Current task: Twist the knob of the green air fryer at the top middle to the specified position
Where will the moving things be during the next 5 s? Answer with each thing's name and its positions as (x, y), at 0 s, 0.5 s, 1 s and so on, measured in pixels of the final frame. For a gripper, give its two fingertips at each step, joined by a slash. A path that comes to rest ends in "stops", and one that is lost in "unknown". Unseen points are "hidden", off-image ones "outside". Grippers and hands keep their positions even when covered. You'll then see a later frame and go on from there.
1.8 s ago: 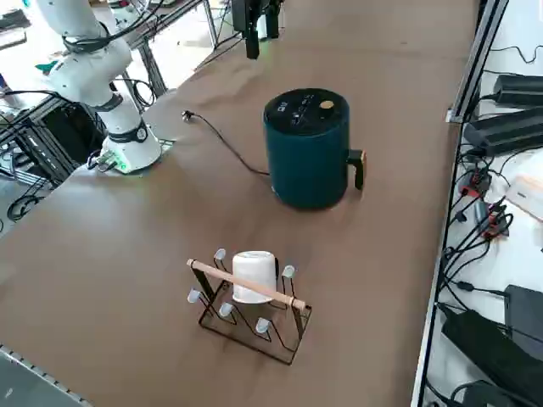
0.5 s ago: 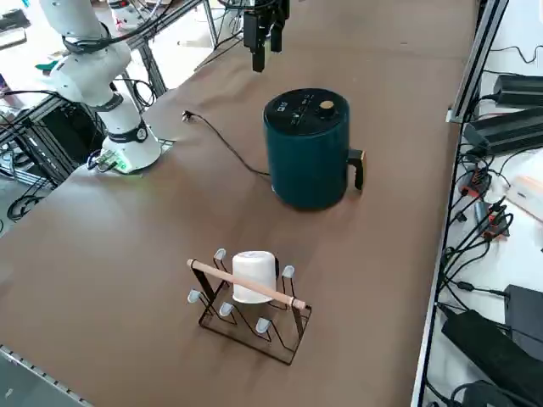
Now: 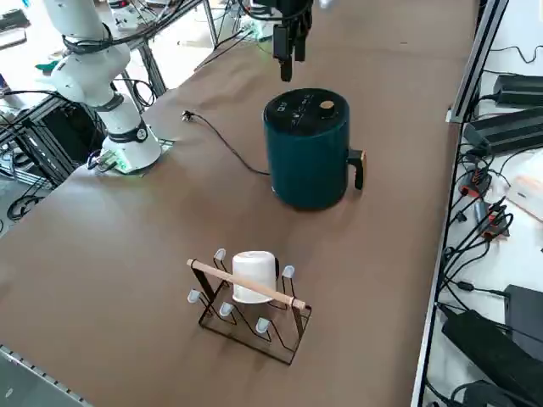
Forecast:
gripper: (288, 80)/(302, 61) (312, 98)/(323, 78) (324, 106)/(333, 86) (325, 111)/(334, 91) (325, 117)/(333, 98) (324, 117)/(331, 99) (321, 114)/(328, 98) (321, 114)/(327, 100) (321, 114)/(326, 103) stops

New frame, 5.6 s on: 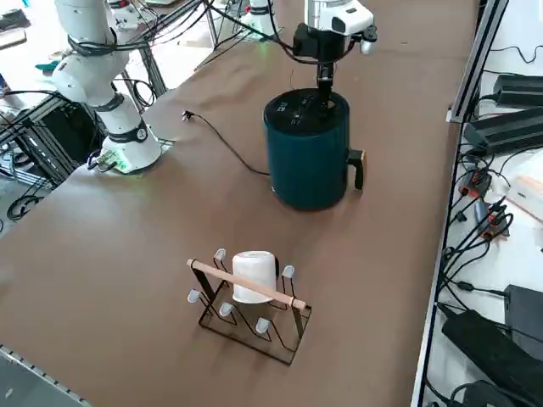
gripper: (323, 114)/(323, 105) (326, 114)/(322, 106) (332, 114)/(323, 107) (333, 114)/(322, 107) (334, 113)/(321, 108) (335, 113)/(321, 108) (347, 105)/(318, 96) (348, 104)/(318, 95) (342, 95)/(320, 82) (322, 78)/(318, 61) (300, 62)/(311, 44)

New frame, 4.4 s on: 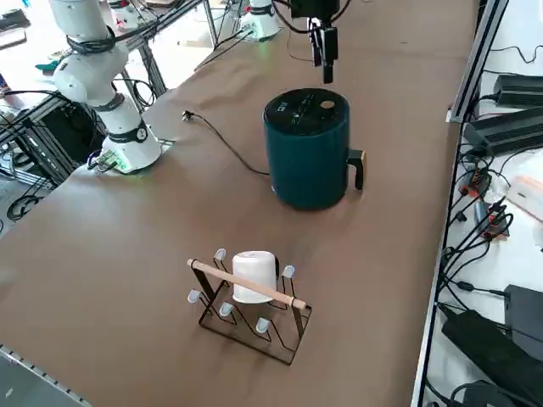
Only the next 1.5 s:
gripper: (327, 81)/(319, 65) (306, 66)/(314, 49) (277, 52)/(295, 31) (267, 54)/(288, 33)

